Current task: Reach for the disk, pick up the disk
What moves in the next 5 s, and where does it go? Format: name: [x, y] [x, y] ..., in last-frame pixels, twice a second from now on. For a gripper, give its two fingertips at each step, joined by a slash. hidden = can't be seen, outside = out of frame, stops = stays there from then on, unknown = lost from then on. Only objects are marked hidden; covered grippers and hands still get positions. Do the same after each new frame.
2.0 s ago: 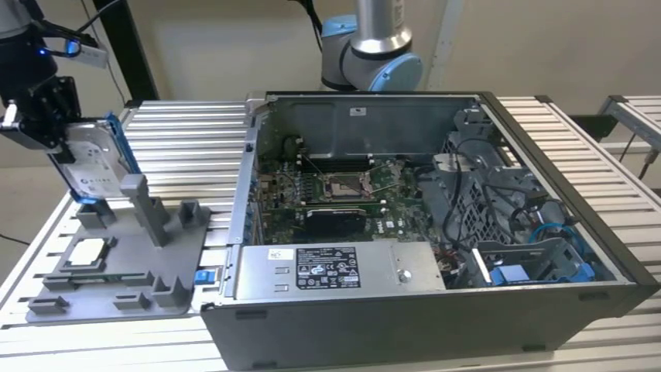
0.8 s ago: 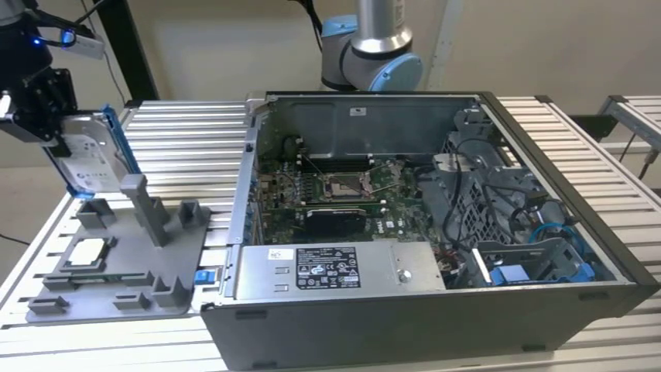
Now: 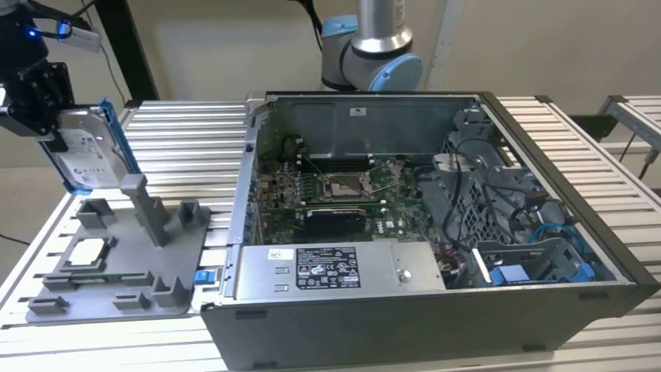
hard disk in blue caddy: [88, 149] [86, 147] [84, 144] [82, 140] [79, 135] [76, 130] [73, 126] [71, 121] [69, 116] [66, 111] [64, 106]
gripper: [64, 146]/[64, 146] [62, 143]/[62, 143] [60, 140]/[60, 140] [58, 137]/[58, 137] [55, 132]/[55, 132] [52, 128]/[52, 128] [49, 123]/[49, 123] [46, 118]/[46, 118] [43, 113]/[43, 113] [39, 108]/[39, 108] [36, 103]/[36, 103]

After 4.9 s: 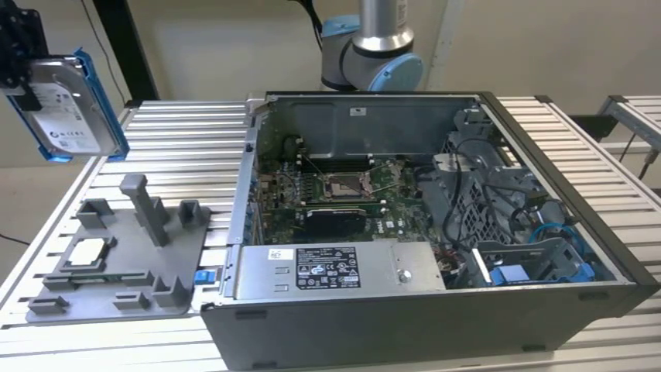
hard disk in blue caddy: [64, 107] [61, 102] [59, 98] [57, 94] [56, 91] [54, 88] [50, 77] [43, 63] [38, 52] [43, 47] [54, 47]
gripper: [37, 104]/[37, 104] [34, 99]/[34, 99] [31, 94]/[31, 94] [28, 90]/[28, 90] [27, 88]/[27, 88] [25, 86]/[25, 86] [17, 74]/[17, 74] [8, 60]/[8, 60] outside stops

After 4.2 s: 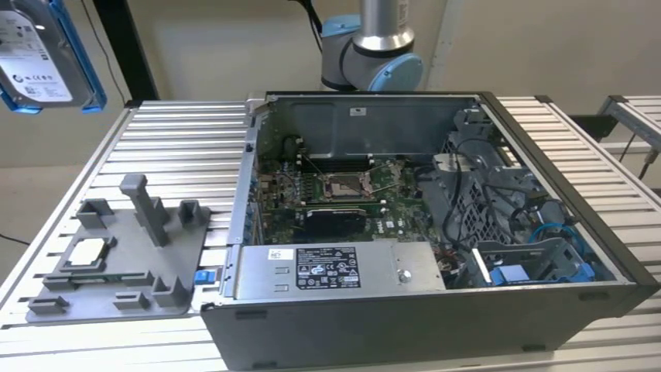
hard disk in blue caddy: [36, 48] [47, 47] [59, 47] [70, 47] [81, 47] [98, 46] [116, 46] [134, 46] [152, 45] [172, 45] [191, 45]
gripper: outside outside [5, 41]/[5, 41] [26, 41]/[26, 41] [47, 41]/[47, 41] [67, 41]/[67, 41] [87, 41]/[87, 41] [107, 41]/[107, 41] [126, 41]/[126, 41] [146, 41]/[146, 41] [167, 41]/[167, 41]

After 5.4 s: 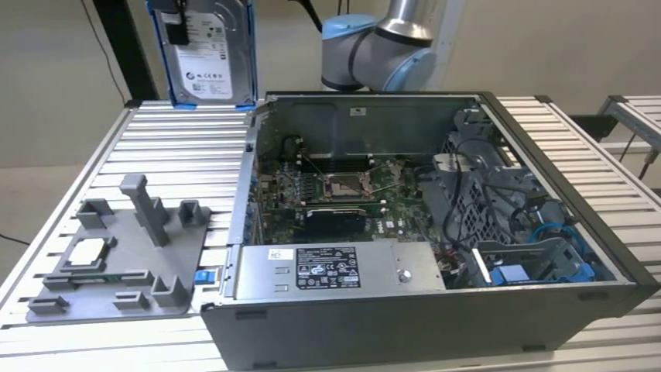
hard disk in blue caddy: [207, 44] [225, 44] [244, 44] [251, 44] [259, 45] [267, 46] [281, 48] [299, 50] [317, 50] [331, 52] [341, 53]
gripper: [182, 41]/[182, 41] [200, 40]/[200, 40] [219, 40]/[219, 40] [231, 40]/[231, 40] [233, 41]/[233, 41] [241, 44]/[241, 44] [257, 46]/[257, 46] [275, 48]/[275, 48] [293, 48]/[293, 48] [306, 49]/[306, 49] [315, 50]/[315, 50]

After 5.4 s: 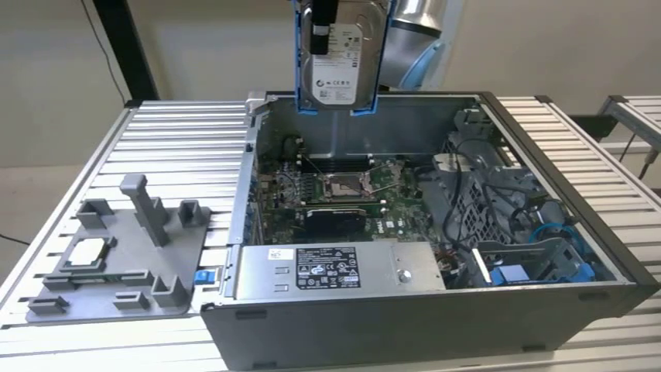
hard disk in blue caddy: [342, 53] [343, 53] [344, 55] [346, 60] [348, 64] [351, 69] [354, 74] [357, 80] [359, 86] [362, 92] [369, 97]
gripper: [316, 50]/[316, 50] [316, 50]/[316, 50] [318, 53]/[318, 53] [320, 57]/[320, 57] [322, 61]/[322, 61] [324, 66]/[324, 66] [326, 71]/[326, 71] [327, 77]/[327, 77] [328, 84]/[328, 84] [332, 89]/[332, 89] [336, 95]/[336, 95]

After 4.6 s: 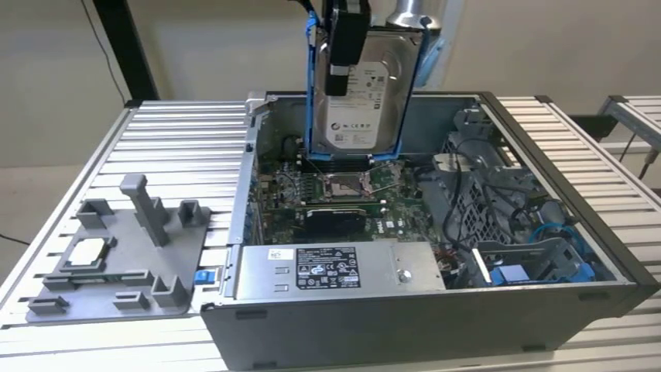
hard disk in blue caddy: [362, 93] [371, 98] [379, 103] [389, 107] [404, 112] [418, 116] [433, 120] [447, 124] [462, 127] [485, 131] [499, 136]
gripper: [332, 90]/[332, 90] [337, 96]/[337, 96] [348, 101]/[348, 101] [359, 106]/[359, 106] [373, 110]/[373, 110] [386, 115]/[386, 115] [401, 119]/[401, 119] [417, 123]/[417, 123] [434, 126]/[434, 126] [451, 129]/[451, 129] [468, 133]/[468, 133]

